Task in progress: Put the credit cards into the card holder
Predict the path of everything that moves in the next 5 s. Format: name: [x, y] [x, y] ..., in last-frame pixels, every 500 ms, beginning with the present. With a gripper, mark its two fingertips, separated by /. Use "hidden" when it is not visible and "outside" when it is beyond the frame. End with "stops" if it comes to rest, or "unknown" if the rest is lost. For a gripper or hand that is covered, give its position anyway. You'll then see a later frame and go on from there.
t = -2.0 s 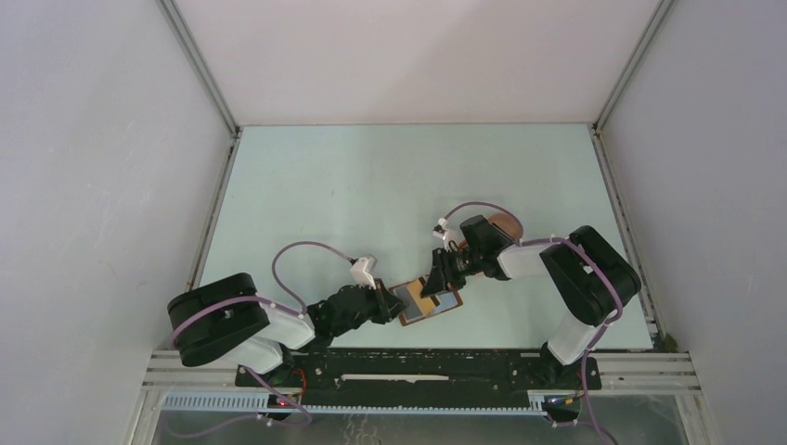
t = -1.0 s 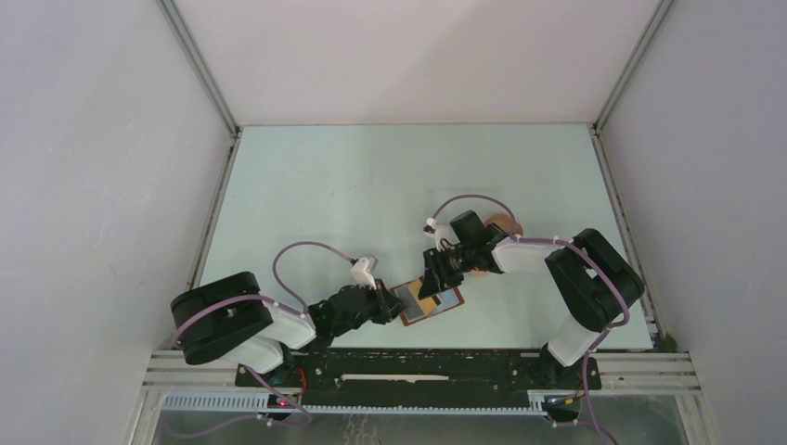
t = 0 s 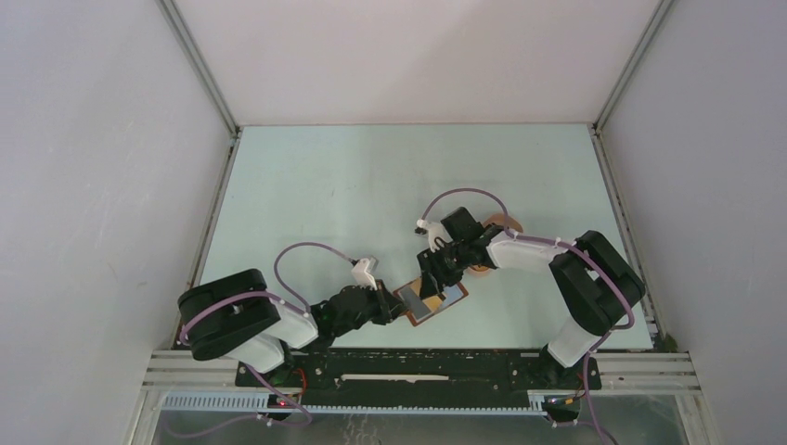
robot's left gripper: [408, 303]/[408, 303] [408, 303]/[408, 303] [408, 303]/[408, 303] [409, 304]/[409, 304] [409, 304]/[409, 304] [409, 304]/[409, 304] [409, 304]/[409, 304] [409, 304]/[409, 304] [409, 304]/[409, 304] [403, 300]/[407, 300] [388, 314]/[399, 314]

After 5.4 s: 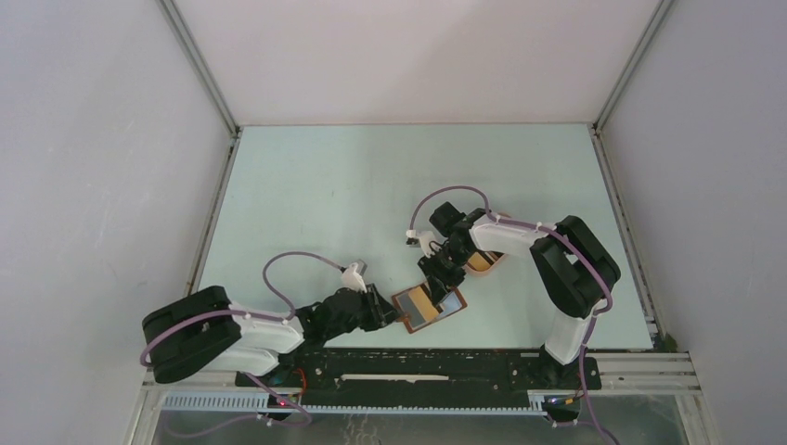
gold card with black stripe: [425, 302] [421, 308] [415, 308] [408, 306] stops
robot's left gripper: [397, 313]/[402, 312] [403, 313]/[405, 313] [403, 312]/[405, 312] [389, 302]/[392, 302] [377, 294]/[384, 294] [389, 297]/[397, 297] [397, 304]/[402, 304] [384, 298]/[393, 298] [364, 265]/[388, 273] [388, 262]/[408, 275] [397, 262]/[414, 275]
robot's right gripper: [434, 305]/[437, 302] [432, 309]/[435, 307] [428, 317]/[432, 314] [426, 310]/[432, 302] [423, 303]/[423, 303] [424, 308]/[424, 308] [421, 308]/[421, 308] [427, 295]/[427, 295] [466, 229]/[480, 210] [471, 244]/[486, 235] [474, 248]/[487, 244]

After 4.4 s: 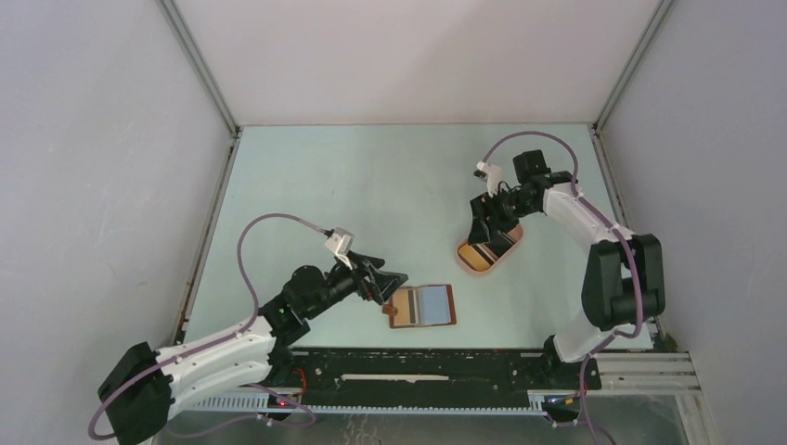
robot's left gripper: [384, 261]/[406, 274] [396, 262]/[414, 275] stops
robot's right gripper: [470, 241]/[485, 231] [474, 247]/[487, 242] [474, 253]/[484, 250] [474, 252]/[484, 249] [473, 254]/[481, 252] [469, 255]/[474, 254] [464, 255]/[470, 254] stops

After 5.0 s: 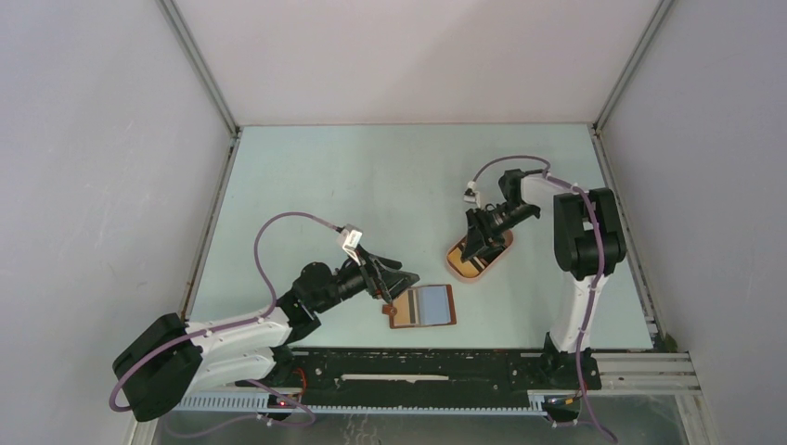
gold card with black stripe: [465, 262] [465, 262] [466, 261] [468, 258] [469, 255] [467, 263] [458, 286] [446, 276] [437, 267] [436, 270] [432, 276]
robot's left gripper: [402, 264]/[417, 275] [401, 264]/[417, 275] [401, 264]/[417, 275] [401, 264]/[417, 275] [402, 265]/[417, 276] [403, 273]/[413, 299] [414, 291]/[422, 329] [410, 273]/[424, 301] [416, 262]/[424, 276] [426, 266]/[428, 270] [425, 268]/[425, 268]
robot's right gripper: [462, 260]/[468, 261] [459, 264]/[464, 264] [464, 258]/[468, 259] [470, 256]/[470, 256] [477, 247]/[477, 247] [466, 269]/[466, 269] [465, 290]/[465, 290] [452, 269]/[452, 269] [440, 270]/[440, 270] [438, 272]/[438, 272] [439, 278]/[436, 267]

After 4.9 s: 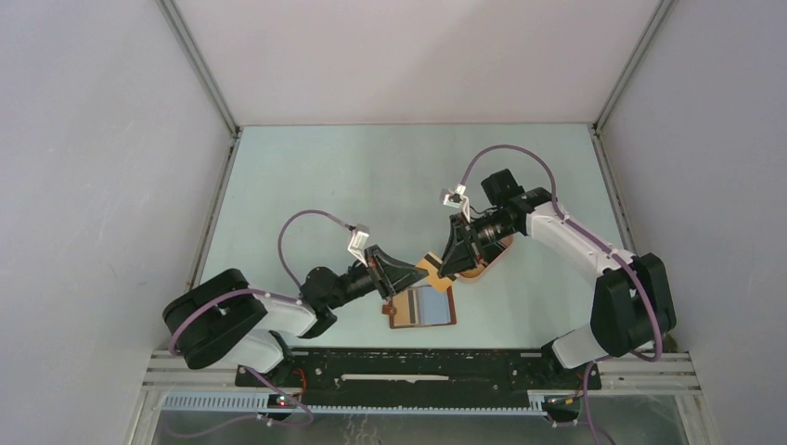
gold card with black stripe: [435, 272] [422, 289] [411, 304] [404, 305] [405, 304] [408, 304] stops
robot's left gripper: [427, 269]/[427, 269] [413, 285]/[413, 285] [402, 296]/[402, 296] [396, 305]/[396, 305] [400, 298]/[400, 298] [401, 299]/[401, 299] [404, 299]/[404, 299] stops
robot's right gripper: [438, 274]/[437, 271] [449, 278]/[448, 258] [444, 288]/[444, 284] [447, 301]/[447, 301] [446, 308]/[446, 308] stops

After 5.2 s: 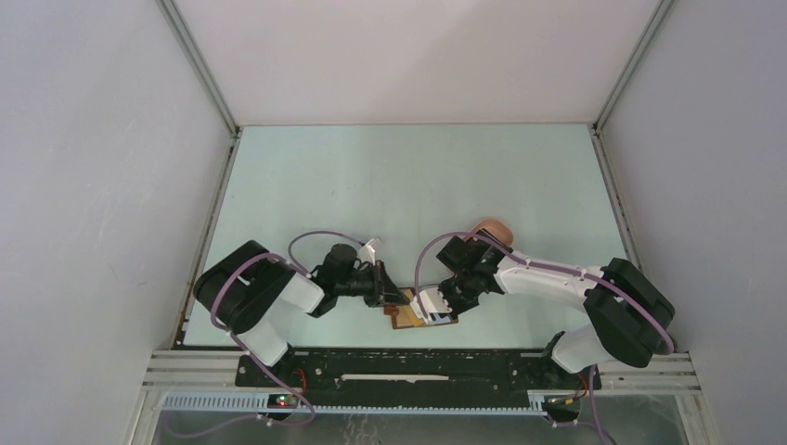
gold card with black stripe: [414, 306] [419, 307] [421, 307] [422, 307] [424, 307] [424, 308] [425, 309] [427, 309] [430, 309] stops
robot's right gripper: [449, 309]/[449, 309] [448, 310]/[448, 310] [448, 310]/[448, 310] [448, 311]/[448, 311] [448, 311]/[448, 311] [437, 309]/[435, 306] [408, 322]/[408, 322] [410, 311]/[410, 311] [417, 308]/[417, 308] [427, 304]/[427, 304] [429, 297]/[428, 294]

